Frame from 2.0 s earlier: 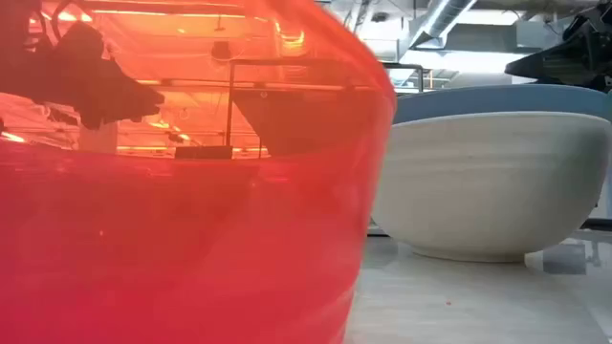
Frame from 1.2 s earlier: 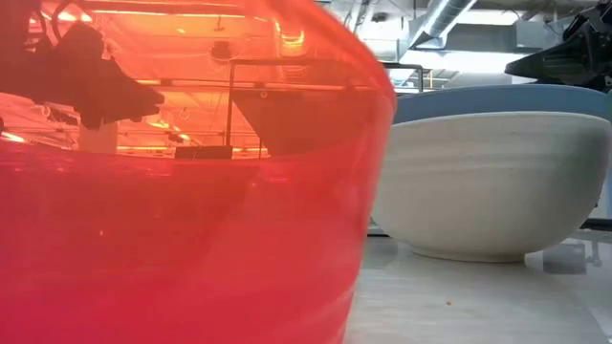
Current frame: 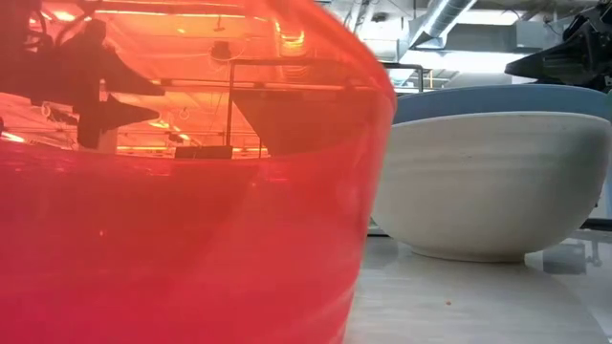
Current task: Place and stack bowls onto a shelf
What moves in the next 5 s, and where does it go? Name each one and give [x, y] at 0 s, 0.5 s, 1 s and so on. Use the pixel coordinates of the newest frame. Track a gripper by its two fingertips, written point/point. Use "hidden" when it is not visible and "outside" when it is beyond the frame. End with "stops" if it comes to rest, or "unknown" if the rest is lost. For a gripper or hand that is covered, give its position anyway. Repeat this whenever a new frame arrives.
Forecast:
robot's left gripper: [161, 113]/[165, 94] [163, 111]/[165, 84] [163, 47]/[155, 14] outside outside [154, 8]/outside [60, 100]/[34, 80] [45, 156]/[4, 147] [18, 190]/outside outside [24, 160]/[24, 160]
robot's right gripper: [501, 75]/[490, 96] [501, 75]/[490, 96] [501, 70]/[491, 100] [500, 55]/[491, 95] [509, 4]/[495, 48] outside/[506, 2] outside/[496, 29] outside/[492, 38] stops

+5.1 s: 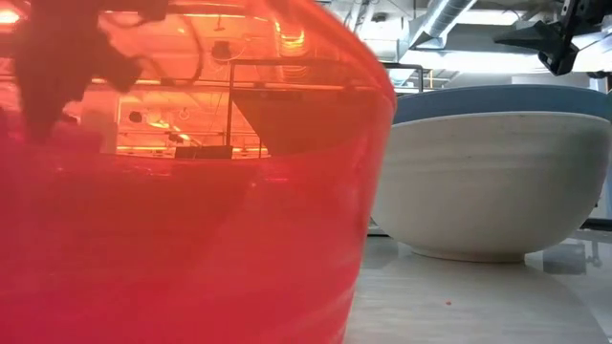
translucent pink-red bowl: [50, 151] [192, 43] [277, 27] [314, 75] [322, 82] [322, 84] [322, 84] [322, 84] [322, 84] hidden hidden
robot's left gripper: [39, 138]/[39, 138] [184, 44]/[184, 44] [270, 56]/[270, 56] [312, 110]/[312, 110] [310, 119]/[311, 119] [313, 118]/[323, 112] [308, 87]/[310, 83] [305, 115]/[305, 115] [314, 120]/[314, 120] [297, 111]/[297, 111] [271, 31]/[271, 31]
robot's right gripper: outside/[493, 41] outside/[493, 41] outside/[493, 41] outside/[493, 41] outside/[493, 42] [496, 2]/[492, 43] [493, 6]/[489, 46] [492, 7]/[489, 47] [492, 7]/[489, 47] [471, 18]/[475, 48] [403, 60]/[403, 61]

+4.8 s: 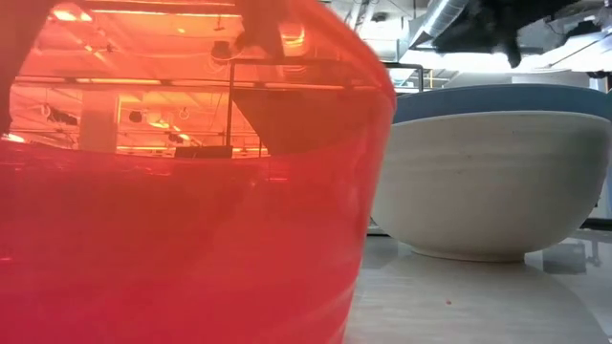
robot's left gripper: [282, 59]/[282, 59] [256, 10]/[256, 10] [245, 14]/[245, 14] [245, 14]/[245, 14] outside outside outside outside outside outside outside
robot's right gripper: [432, 49]/[433, 52] [375, 92]/[375, 92] [353, 121]/[353, 121] [353, 121]/[353, 121] [411, 29]/[411, 32] [543, 13]/[539, 35] outside/[601, 56] outside outside outside/[593, 17] outside/[590, 19]

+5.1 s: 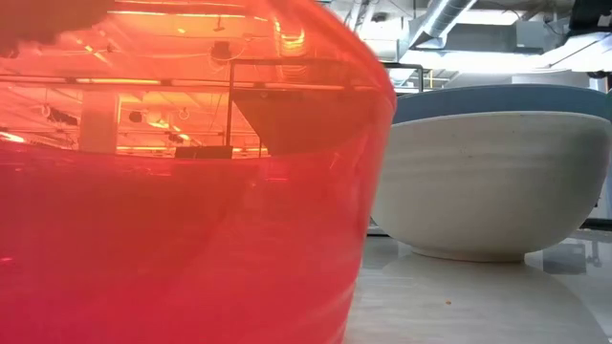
robot's left gripper: [38, 24]/[38, 24] [250, 22]/[250, 22] [308, 63]/[308, 63] [325, 105]/[325, 105] [317, 109]/[317, 109] [322, 116]/[322, 116] [321, 117]/[322, 116] [325, 113]/[334, 106] [334, 79]/[337, 74] [329, 107]/[329, 107] [331, 104]/[331, 104]
robot's right gripper: outside/[581, 21] [506, 28]/[511, 50] [460, 57]/[468, 70] [446, 74]/[456, 84] [440, 81]/[451, 90] stops

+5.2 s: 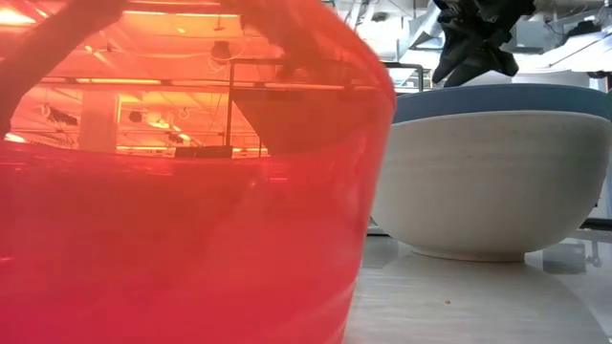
robot's left gripper: [332, 66]/[332, 66] outside outside outside outside outside outside outside outside outside outside
robot's right gripper: [434, 81]/[443, 90] [413, 66]/[421, 76] [393, 17]/[395, 34] outside/[404, 12] outside outside outside outside outside outside outside

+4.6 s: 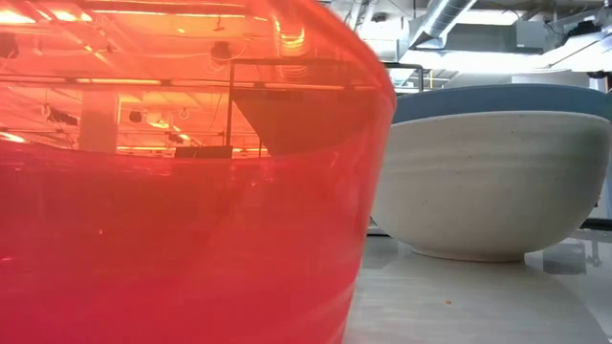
translucent red bowl: [158, 182] [158, 182] [158, 182] [158, 182] [160, 185] [163, 191] [164, 195] [164, 195] [164, 195] [159, 180] [146, 163]
robot's left gripper: outside outside outside outside outside outside outside outside outside [31, 81]/outside [41, 232]/outside

